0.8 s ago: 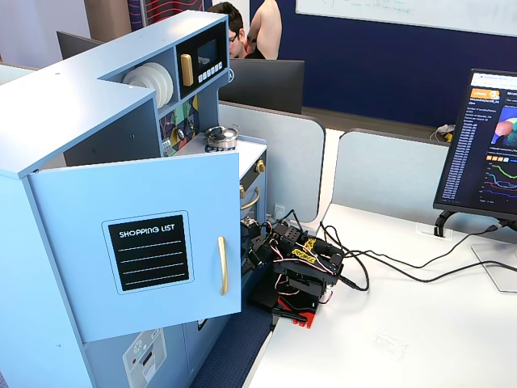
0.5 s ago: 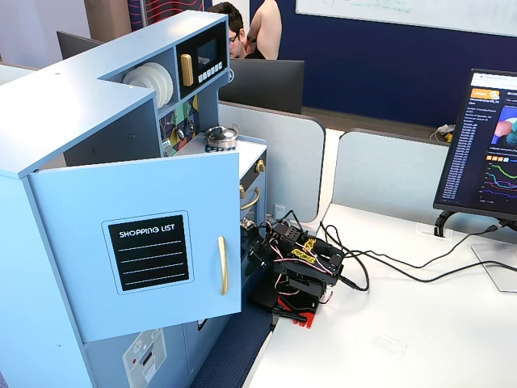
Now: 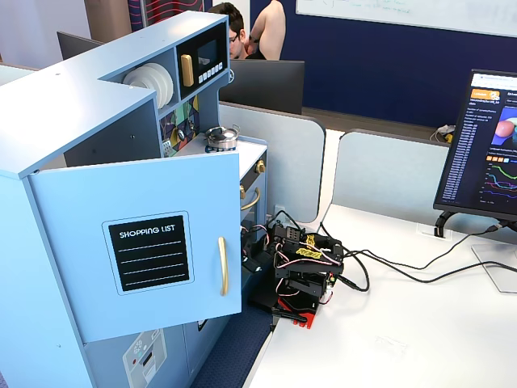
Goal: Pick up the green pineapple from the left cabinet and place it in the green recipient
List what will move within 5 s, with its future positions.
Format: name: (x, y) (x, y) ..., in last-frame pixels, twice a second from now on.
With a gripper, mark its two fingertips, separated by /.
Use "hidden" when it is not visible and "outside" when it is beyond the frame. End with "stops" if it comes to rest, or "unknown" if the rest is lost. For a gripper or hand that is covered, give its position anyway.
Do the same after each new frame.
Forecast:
black robot gripper: (212, 276)/(210, 281) (201, 261)/(198, 274) (188, 248)/(185, 267) (172, 241)/(167, 263) (157, 236)/(150, 258) (148, 240)/(143, 256) (145, 238)/(141, 251) (164, 228)/(160, 241) (186, 203)/(181, 215) (187, 160)/(180, 170) (174, 146)/(167, 159)

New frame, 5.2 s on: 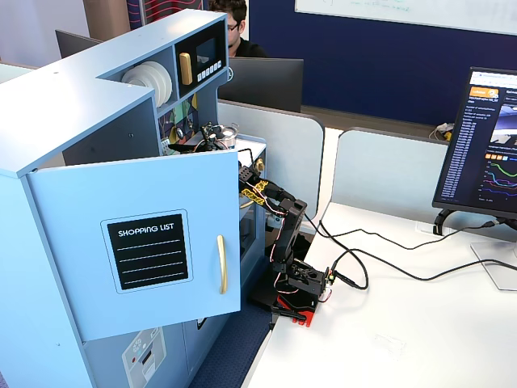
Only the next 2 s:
black robot gripper: (168, 146)/(162, 163) (200, 167)/(189, 180) (221, 253)/(216, 259) (228, 279)/(225, 284) (228, 280)/(225, 285)

